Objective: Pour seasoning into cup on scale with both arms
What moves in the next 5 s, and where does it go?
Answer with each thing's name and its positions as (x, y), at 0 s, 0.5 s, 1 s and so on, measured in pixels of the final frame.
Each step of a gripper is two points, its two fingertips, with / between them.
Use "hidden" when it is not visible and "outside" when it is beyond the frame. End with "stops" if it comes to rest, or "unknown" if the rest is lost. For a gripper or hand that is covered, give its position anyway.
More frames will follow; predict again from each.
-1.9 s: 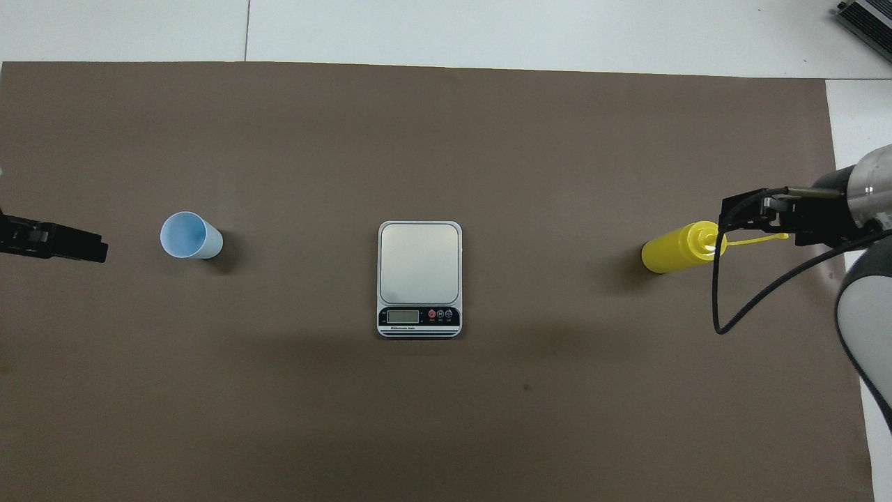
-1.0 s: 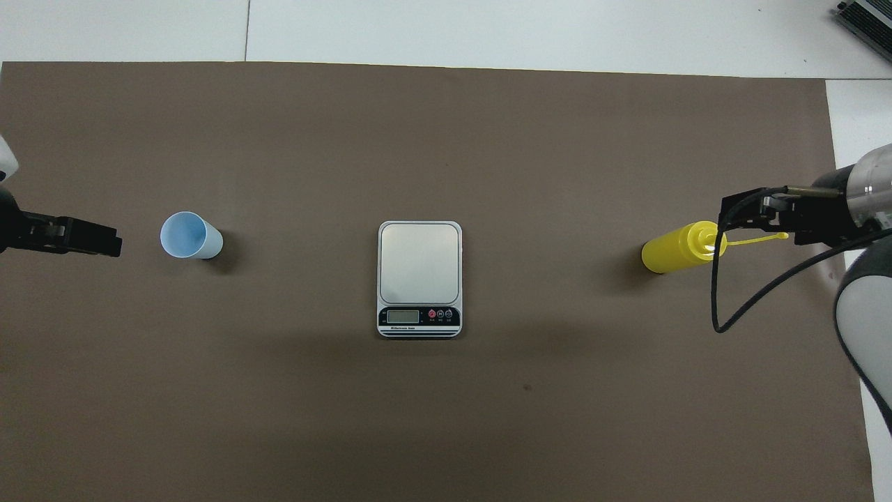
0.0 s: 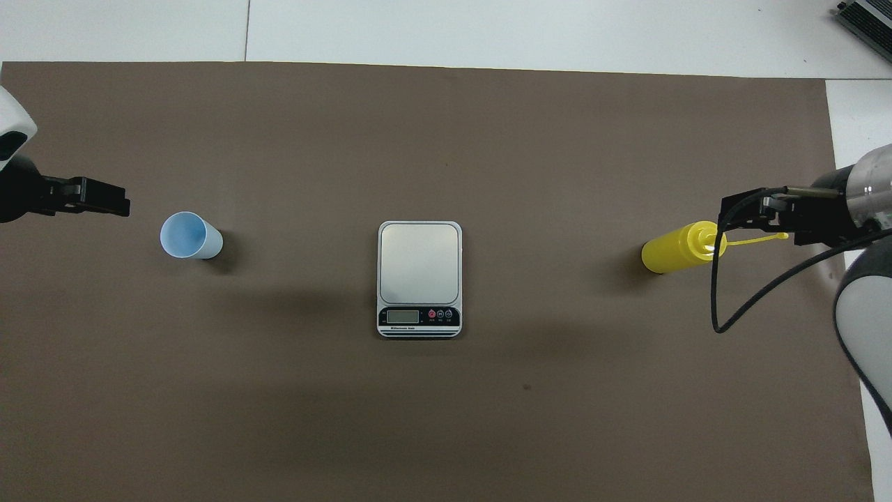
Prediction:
light blue cup: (192, 237) (192, 237) (192, 237) (192, 237) (192, 237) (191, 232) (181, 201) (230, 197) (329, 212) (392, 235) (413, 250)
robot's left gripper: (118, 206)/(52, 208) (152, 198)/(97, 202) (177, 216)/(126, 223) (191, 226)/(144, 236) (194, 231)/(161, 241) (177, 234)/(176, 234) (158, 203)/(157, 204) (237, 199)/(236, 199) (334, 209)/(332, 210) (384, 235)/(382, 235) (388, 242)/(387, 242)

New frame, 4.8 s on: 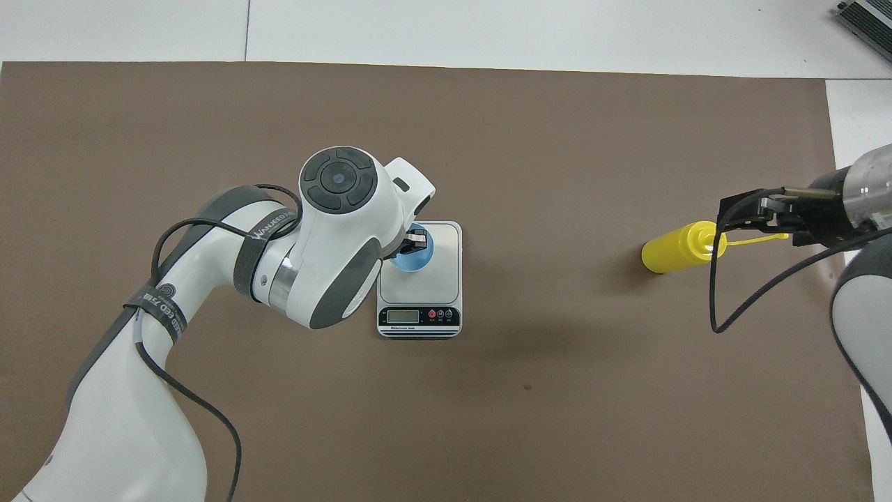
robot's left gripper: (387, 241)/(386, 241) (393, 245)/(392, 245) (397, 246)/(388, 247) (406, 232)/(355, 237) (323, 192)/(265, 195) (222, 195)/(159, 189) (141, 214)/(73, 206) (109, 213)/(35, 206) (106, 221)/(33, 214) (99, 220)/(25, 213) (97, 221)/(23, 214)
robot's right gripper: (795, 236)/(723, 223) (795, 236)/(722, 224) (794, 237)/(722, 224) (794, 237)/(722, 224) (796, 237)/(724, 224) (796, 237)/(724, 224) (806, 233)/(733, 227) (829, 223)/(764, 237) (823, 235)/(775, 261) (791, 252)/(760, 286) (751, 251)/(726, 287)

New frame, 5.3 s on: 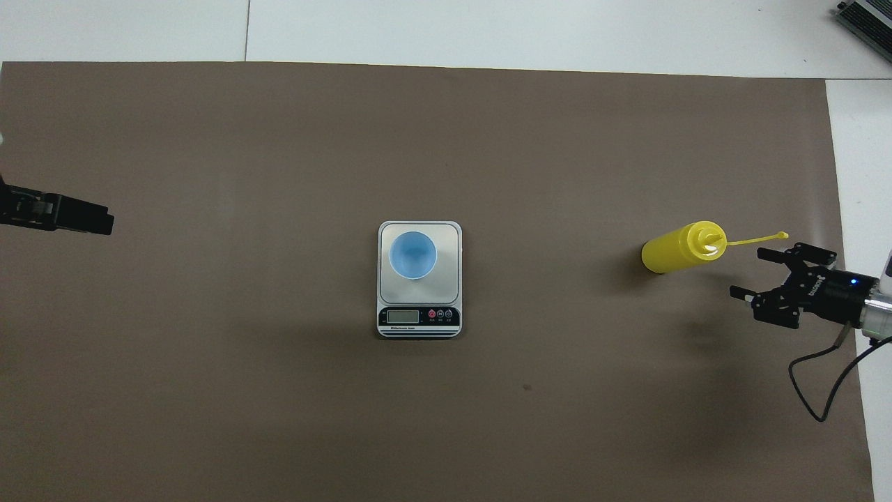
yellow squeeze bottle: (683, 247) (683, 247) (683, 247) (683, 245) (681, 245) (680, 240) (697, 223) (681, 217) (660, 213) (640, 210) (587, 209)
robot's right gripper: (734, 248)/(709, 286) (694, 238)/(672, 277) (683, 223)/(662, 263) (681, 219)/(660, 260) (667, 224)/(654, 249) (665, 215)/(654, 235) (681, 208)/(671, 229) (663, 207)/(654, 229) (638, 203)/(629, 227) (615, 195)/(605, 220) (571, 206)/(561, 231)

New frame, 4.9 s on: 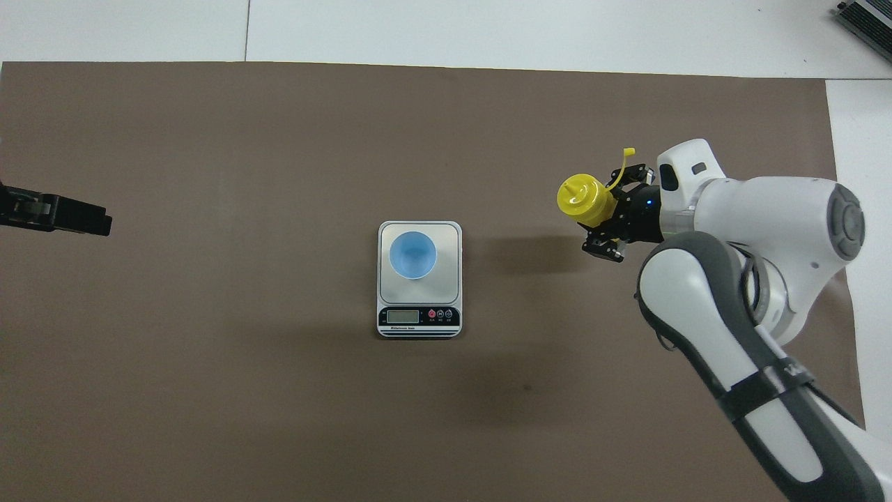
yellow squeeze bottle: (599, 208) (532, 215) (515, 208) (496, 209) (484, 223) (491, 221) (501, 225) (502, 227) (502, 227) (496, 231) (520, 223)
robot's right gripper: (576, 205)/(565, 230) (545, 204)/(537, 231) (506, 186)/(501, 215) (493, 191)/(496, 218) (478, 209)/(486, 235) (491, 201)/(500, 227) (498, 210)/(508, 236) (502, 206)/(511, 232) (501, 206)/(510, 232) (495, 213)/(500, 240) (522, 202)/(520, 231)

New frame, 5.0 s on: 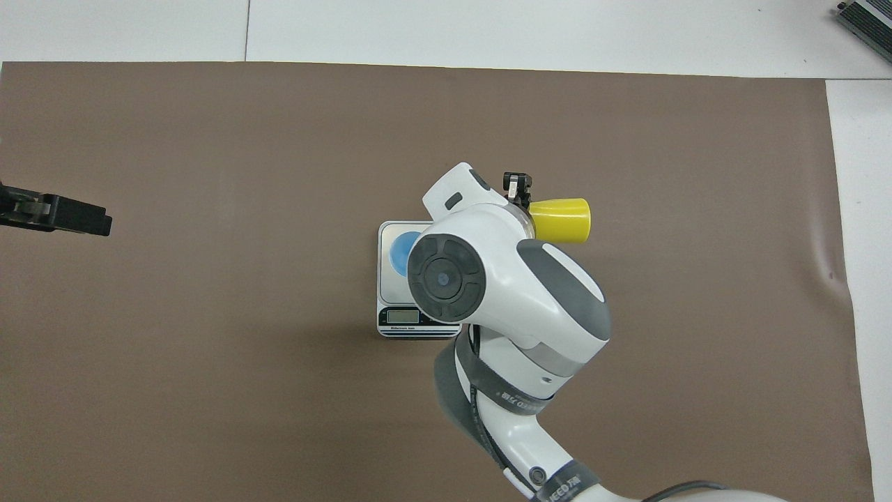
yellow squeeze bottle: (523, 222) (537, 212) (576, 188) (620, 180) (627, 182) (655, 196) (663, 211) (669, 225) (669, 229) stops
robot's right gripper: (524, 201)/(522, 230) (546, 188)/(538, 217) (586, 174)/(577, 203) (615, 165)/(607, 193) (622, 171)/(612, 198) (640, 180)/(629, 205) (645, 193)/(634, 217) (653, 210)/(643, 233) (656, 209)/(643, 239) (668, 197)/(648, 242) (694, 219)/(680, 267)

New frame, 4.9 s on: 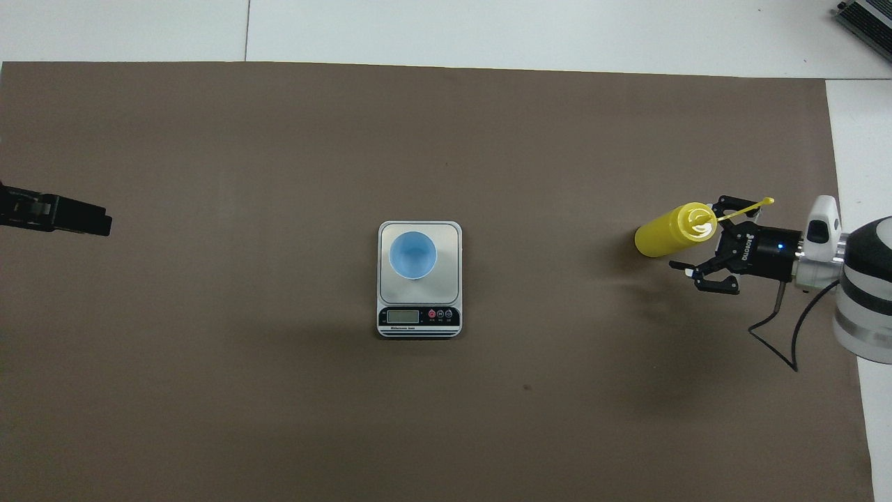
robot's right gripper: (684, 211)/(669, 260) (734, 232)/(721, 281) (798, 209)/(773, 259) (810, 197)/(765, 238) (779, 196)/(717, 217) (733, 201)/(658, 216) (771, 210)/(693, 213) (782, 214)/(706, 214) (775, 220)/(701, 220) stops

